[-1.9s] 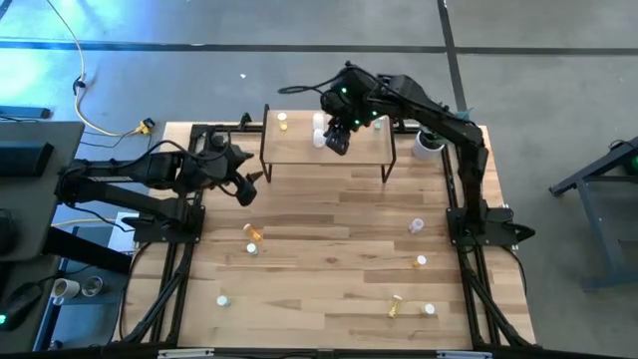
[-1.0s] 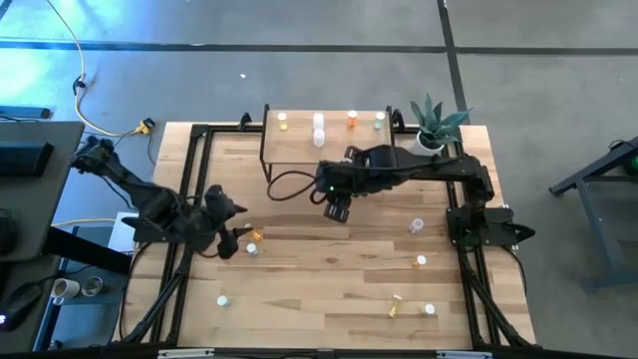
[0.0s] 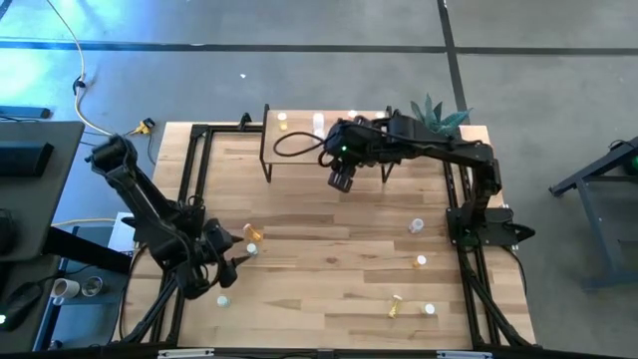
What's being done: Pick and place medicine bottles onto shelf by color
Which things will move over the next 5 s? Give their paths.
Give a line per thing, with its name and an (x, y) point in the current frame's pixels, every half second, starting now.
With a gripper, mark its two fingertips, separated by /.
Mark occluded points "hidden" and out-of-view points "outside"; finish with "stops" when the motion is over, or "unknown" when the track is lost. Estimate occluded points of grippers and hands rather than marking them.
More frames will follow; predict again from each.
green bottle with white cap: (252, 249) (252, 249) (252, 249) (252, 249) (252, 249) (257, 242) (264, 231) (271, 220) (274, 195) (274, 184) (277, 184)
robot's left gripper: (244, 241)/(250, 257) (243, 247)/(251, 262) (247, 250)/(256, 263) (252, 243)/(263, 254) (256, 245)/(261, 250) (258, 248)/(261, 252) (264, 238)/(267, 243) (282, 228)/(283, 234) (285, 200)/(286, 206) (279, 184)/(280, 191) (282, 186)/(283, 192)
robot's right gripper: (333, 162)/(338, 151) (332, 155)/(337, 144) (332, 153)/(337, 142) (333, 153)/(337, 142) (333, 153)/(337, 142) (332, 155)/(336, 144) (321, 174)/(321, 162) (314, 171)/(313, 158) (305, 166)/(305, 154) (290, 165)/(289, 153) (281, 178)/(281, 166)

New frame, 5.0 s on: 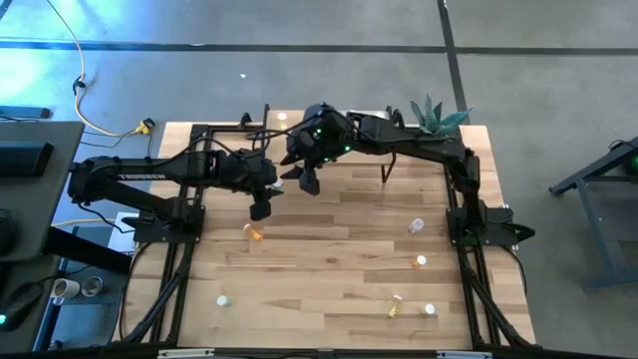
green bottle with white cap: (277, 184) (278, 184) hidden hidden hidden hidden (303, 151) (342, 108) (381, 98) (380, 119) (378, 134)
robot's left gripper: (282, 186)/(283, 192) (285, 185)/(286, 191) (290, 181)/(291, 188) (290, 181)/(291, 187) (290, 181)/(291, 187) (290, 178)/(292, 190) (289, 171)/(293, 187) (282, 150)/(288, 164) (280, 142)/(288, 156) stops
robot's right gripper: (281, 178)/(281, 166) (282, 184)/(282, 171) (281, 187)/(280, 171) (282, 184)/(281, 174) (282, 183)/(281, 176) (284, 179)/(284, 172) (297, 157)/(298, 150) (338, 105)/(341, 97) (372, 104)/(375, 97) (375, 122)/(379, 116) (373, 137)/(377, 132)

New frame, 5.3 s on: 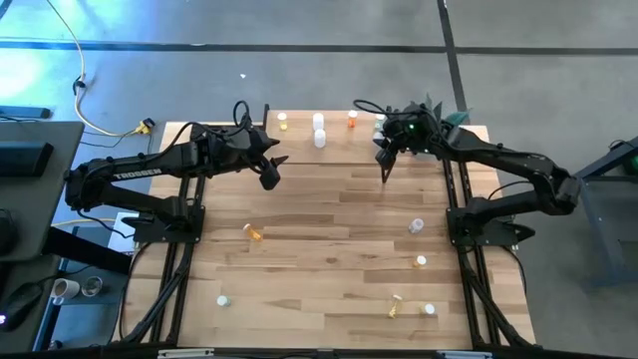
robot's left gripper: (280, 142)/(287, 156) (280, 142)/(287, 156) (280, 142)/(287, 156) (280, 142)/(287, 156) (280, 142)/(287, 156) (280, 143)/(287, 156) (271, 131)/(281, 144) (261, 117)/(271, 131) (255, 110)/(265, 124) stops
robot's right gripper: (374, 139)/(378, 134) (375, 138)/(378, 133) (374, 140)/(378, 134) (373, 140)/(379, 133) (375, 138)/(381, 131) (378, 133)/(384, 125) (362, 114)/(367, 105) (363, 90)/(371, 82) (333, 122)/(341, 116) (324, 134)/(332, 128) (327, 131)/(335, 126)

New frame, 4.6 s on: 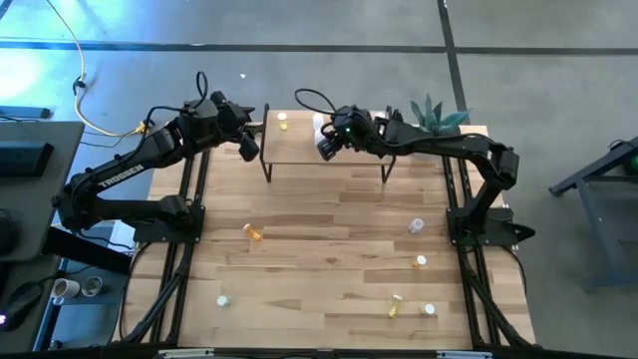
robot's left gripper: (255, 110)/(264, 124) (255, 110)/(264, 124) (255, 109)/(264, 124) (254, 113)/(263, 127) (267, 132)/(272, 147) (271, 146)/(274, 162) (273, 156)/(276, 170) (275, 167)/(277, 181) stops
robot's right gripper: (325, 133)/(333, 127) (327, 132)/(335, 126) (325, 134)/(333, 128) (333, 127)/(342, 121) (355, 147)/(362, 139) (382, 174)/(389, 165) (403, 190)/(411, 185) (414, 217)/(422, 213) (419, 252)/(427, 248) (419, 284)/(427, 280) (416, 300)/(426, 297)

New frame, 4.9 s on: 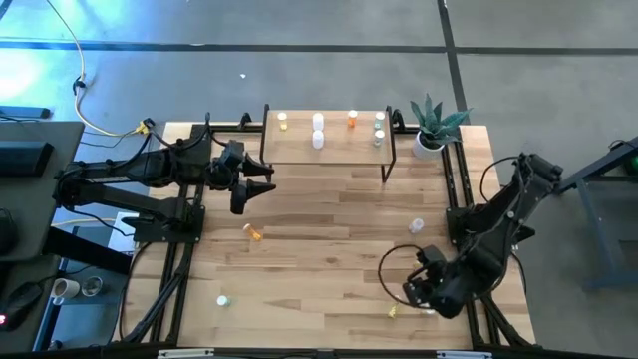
pale yellow bottle with white cap: (427, 310) hidden hidden hidden hidden hidden hidden hidden hidden hidden (328, 239)
robot's left gripper: (274, 172)/(276, 186) (274, 172)/(276, 186) (274, 172)/(276, 186) (274, 172)/(276, 186) (274, 172)/(276, 186) (274, 171)/(276, 186) (274, 171)/(276, 186) (274, 171)/(276, 186) (276, 178)/(275, 194) (284, 202)/(280, 217) (292, 217)/(288, 231)
robot's right gripper: (415, 294)/(424, 291) (423, 309)/(433, 305) (426, 308)/(436, 305) (424, 310)/(434, 306) (423, 310)/(438, 304) (423, 310)/(437, 305) (423, 310)/(433, 306) (425, 310)/(432, 308) (415, 305)/(421, 303) (375, 286)/(381, 283) (337, 247)/(340, 243)

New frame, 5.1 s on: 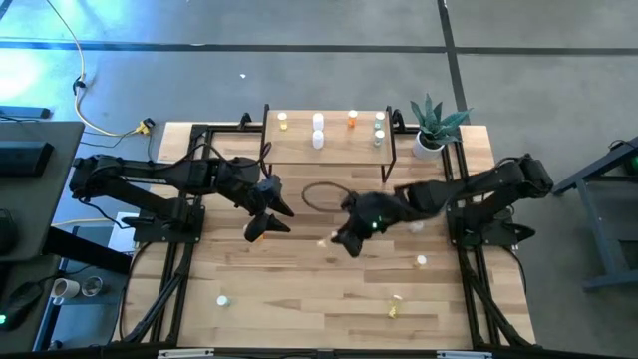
pale yellow bottle with white cap: (328, 239) (320, 217) (321, 197) (324, 197) (325, 197) (325, 197) (325, 197) (326, 197) (323, 179) (302, 142) (284, 134)
robot's left gripper: (293, 217)/(290, 230) (301, 207)/(300, 219) (309, 195)/(309, 206) (319, 196)/(319, 206) (324, 199)/(324, 208) (323, 203)/(323, 209) (323, 204)/(323, 208) (323, 203)/(323, 207) (325, 189)/(325, 194) (297, 140)/(301, 146) (271, 133)/(275, 138)
robot's right gripper: (332, 241)/(335, 236) (325, 215)/(325, 210) (328, 198)/(328, 192) (330, 199)/(329, 193) (332, 198)/(331, 192) (331, 197)/(330, 191) (331, 197)/(330, 191) (329, 192)/(328, 182) (329, 153)/(329, 142) (321, 132)/(323, 120) (301, 113)/(302, 101)

